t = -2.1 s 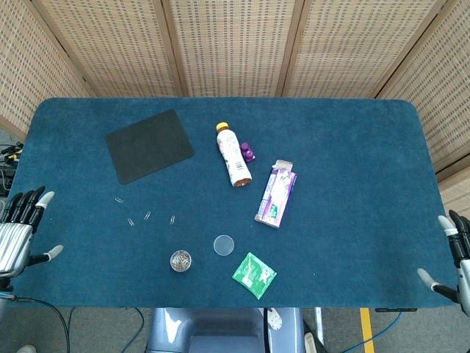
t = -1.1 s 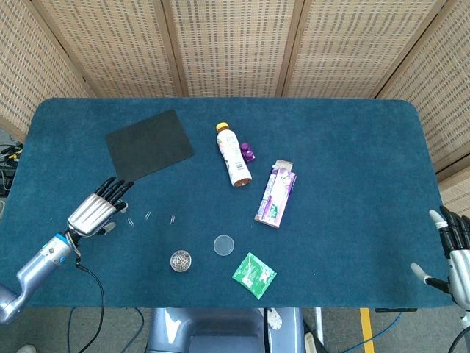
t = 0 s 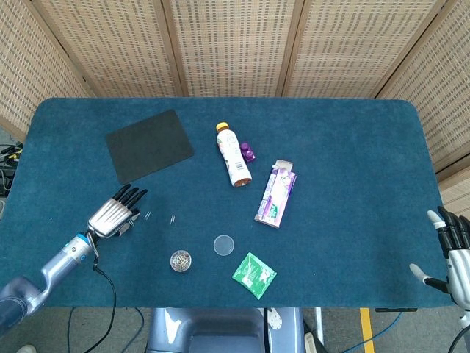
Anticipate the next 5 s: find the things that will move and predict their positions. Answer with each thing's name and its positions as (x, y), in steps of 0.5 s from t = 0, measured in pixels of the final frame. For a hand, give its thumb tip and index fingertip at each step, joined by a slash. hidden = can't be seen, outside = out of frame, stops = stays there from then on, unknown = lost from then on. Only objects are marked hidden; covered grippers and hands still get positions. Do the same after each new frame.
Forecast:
silver paper clip: (131, 221) (132, 222) (132, 223) (132, 223) (132, 223) (140, 228) (154, 239) (170, 257) (175, 260) (179, 260) (181, 260)
left robot hand: (129, 224)/(133, 219) (131, 224)/(134, 220) (131, 224)/(134, 221) (131, 224)/(134, 221) (131, 224)/(133, 222) (138, 230)/(140, 227) (152, 240)/(155, 237) (167, 258)/(171, 255) (172, 262)/(175, 258) (173, 261)/(182, 252) (149, 240)/(161, 223)
right robot hand: (410, 265)/(429, 212) (410, 265)/(429, 212) (410, 265)/(428, 212) (410, 266)/(427, 212) (411, 266)/(429, 213) (412, 266)/(431, 213) (413, 266)/(433, 213) (415, 266)/(435, 212) (416, 266)/(438, 212) stops

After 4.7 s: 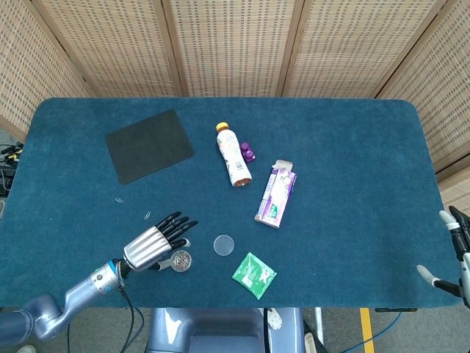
silver paper clip: (119, 200) hidden hidden (119, 200) (119, 200) (119, 200) (119, 200) (120, 201) (120, 201) (134, 202) (162, 243)
left robot hand: (172, 262)/(188, 245) (128, 221)/(137, 204) (121, 209)/(125, 196) (116, 202)/(119, 192) (117, 201)/(119, 195) (117, 201)/(118, 196) (117, 202)/(119, 198) (118, 203)/(119, 199) (119, 202)/(120, 199) (132, 202)/(134, 199) (158, 245)/(161, 241)

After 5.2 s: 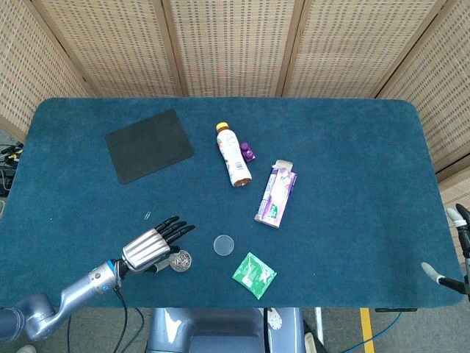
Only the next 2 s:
left robot hand: (169, 262)/(173, 258) (173, 260)/(176, 257) (175, 259)/(178, 255) (166, 253)/(186, 219) (85, 242)/(76, 191)

